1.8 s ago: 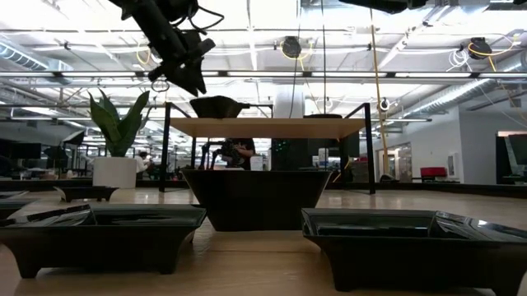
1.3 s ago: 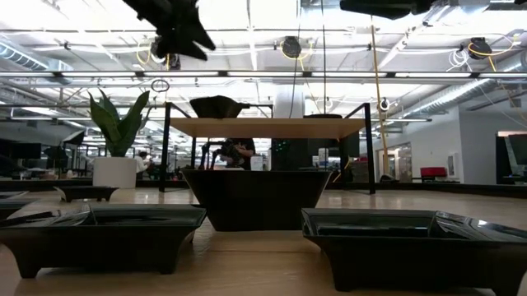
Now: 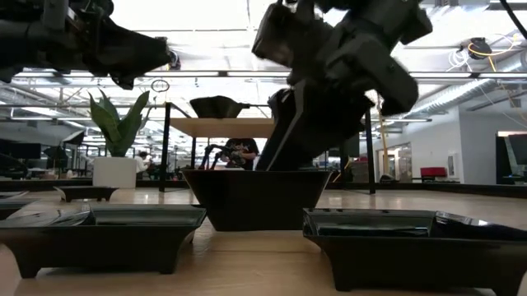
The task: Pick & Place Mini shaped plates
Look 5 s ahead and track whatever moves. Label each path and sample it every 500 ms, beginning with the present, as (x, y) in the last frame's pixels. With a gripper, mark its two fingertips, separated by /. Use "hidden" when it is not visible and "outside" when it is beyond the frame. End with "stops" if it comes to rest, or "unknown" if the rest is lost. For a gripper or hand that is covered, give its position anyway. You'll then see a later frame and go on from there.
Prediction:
black hexagonal bowl: (257, 199) (257, 199) (257, 199) (270, 199) (274, 193) (261, 76) (287, 16) (303, 17) (301, 26) (298, 29) (295, 34)
robot's left gripper: (172, 54)/(165, 43) (172, 54)/(165, 43) (172, 54)/(165, 42) (172, 54)/(165, 42) (172, 55)/(165, 43) (172, 55)/(165, 43) (174, 59)/(169, 47) (222, 38)/(225, 30) (261, 38)/(276, 35) (255, 14)/(270, 14) (267, 24)/(283, 27)
robot's right gripper: (270, 177)/(262, 174) (272, 179)/(265, 178) (273, 181)/(270, 181) (272, 181)/(271, 181) (270, 166)/(270, 166) (276, 56)/(276, 56) outside (325, 6)/(325, 6) (322, 15)/(322, 15) (320, 30)/(320, 30) (314, 34)/(314, 34)

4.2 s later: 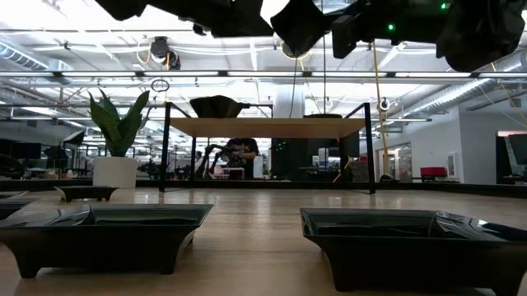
black hexagonal bowl: (300, 25) (297, 31) (294, 36) (291, 38) (271, 31) (237, 20) (217, 65) (216, 98) (218, 105) stops
robot's left gripper: (258, 29)/(273, 28) (265, 17)/(279, 17) (268, 20)/(283, 23) (275, 23)/(277, 24) (274, 24)/(274, 24) (226, 8)/(226, 8) (198, 67)/(198, 67) (204, 92)/(205, 92) (202, 92)/(208, 90) (222, 72)/(222, 72) (228, 106)/(228, 106)
robot's right gripper: (322, 19)/(322, 19) (315, 31)/(315, 31) (314, 35)/(314, 35) (314, 36)/(314, 36) (311, 29)/(314, 27) (320, 30)/(331, 23) (327, 29)/(339, 23) (327, 31)/(338, 24) (326, 34)/(337, 28) (326, 40)/(336, 33) (326, 39)/(336, 33)

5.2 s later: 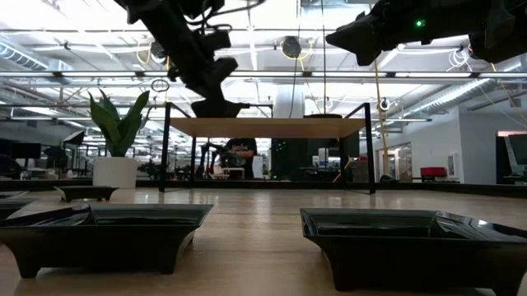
black square footed plate: (420, 249) (420, 249) (420, 249) (420, 249) (420, 249) (417, 246) (408, 237) (362, 163) (320, 57) (315, 33) (322, 37)
robot's left gripper: (225, 105)/(226, 105) (218, 94)/(220, 94) (203, 31)/(203, 31) (170, 20)/(170, 18) (171, 30)/(171, 29) (172, 41)/(172, 38) (172, 45)/(173, 42) (173, 46)/(173, 43) (173, 29)/(172, 25) (174, 33)/(173, 28) (228, 31)/(231, 21)
robot's right gripper: (326, 40)/(336, 33) (328, 43)/(338, 37) (329, 6)/(335, 0) (343, 16)/(319, 39) (410, 149)/(367, 169) (406, 223)/(373, 229) (379, 228)/(372, 228) (360, 169)/(360, 170) (303, 38)/(303, 38) (322, 46)/(322, 46) (341, 38)/(341, 38)

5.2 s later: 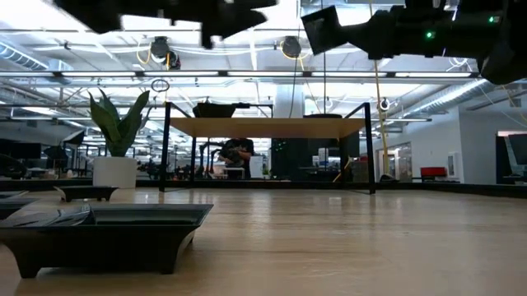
black square footed plate: (324, 30) (323, 24) (320, 24) (317, 23) (312, 21) (295, 7) (285, 48) (275, 90) (275, 103) (277, 108) (278, 113)
robot's left gripper: (269, 15)/outside (295, 45)/(310, 35) (297, 37)/(308, 29) (297, 37)/(307, 29) (299, 18)/(300, 17) (281, 1)/(282, 1) (270, 68)/(271, 68) (267, 94)/(267, 93) (267, 102)/(269, 100) (263, 101)/(269, 96) (268, 75)/(270, 73)
robot's right gripper: (334, 32)/(334, 32) (333, 22)/(333, 22) (330, 24)/(330, 24) (329, 25)/(329, 25) (327, 19)/(329, 19) (330, 16)/(333, 16) (330, 48)/(328, 48) (352, 53)/(347, 54) (352, 53)/(347, 54) (353, 55)/(347, 56) (353, 60)/(348, 60)

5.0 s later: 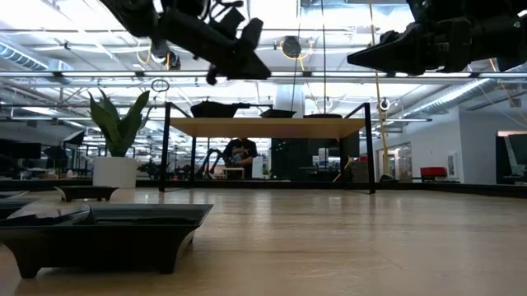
black square footed plate: (86, 193) (86, 193) (86, 193) (86, 193) (86, 193) (86, 193) (91, 193) (95, 193) (96, 194) (100, 193) (135, 178)
robot's left gripper: (268, 75)/(270, 73) (230, 99)/(230, 99) (217, 112)/(217, 112) (213, 115)/(214, 115) (223, 96)/(224, 96) (115, 132)/(122, 131) (60, 188)/(72, 191) (72, 193)/(82, 195) (78, 191)/(86, 194) (79, 194)/(80, 194) (120, 168)/(120, 168)

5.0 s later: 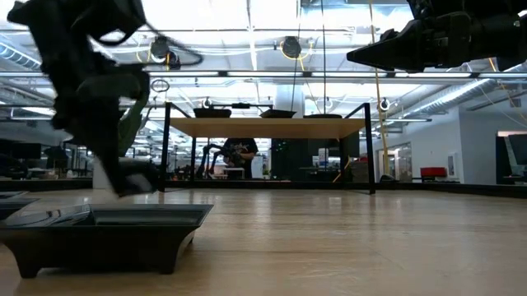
black square footed plate: (278, 113) (278, 113) (278, 113) (278, 113) (278, 113) (278, 113) (278, 113) (278, 113) (280, 113) (282, 130) (282, 171)
black square footed plate: (135, 178) (215, 83) (255, 71) (270, 70) (272, 67) (272, 66) (276, 57) (280, 62) (274, 92) (273, 97) (281, 92)
robot's left gripper: (120, 168)/(120, 168) (209, 71)/(209, 71) (245, 71)/(245, 71) (255, 66)/(255, 66) (256, 62)/(256, 62) (257, 52)/(264, 52) outside (208, 35)/(226, 40) (202, 52)/(218, 58) stops
robot's right gripper: (353, 55)/(347, 57) (341, 54)/(336, 57) (288, 48)/(291, 47) (277, 73)/(280, 71) (278, 66)/(278, 66) (277, 64)/(278, 64) (279, 64)/(280, 64) (288, 62)/(289, 62) (279, 95)/(279, 96) (278, 100)/(279, 100) (292, 96)/(293, 96)

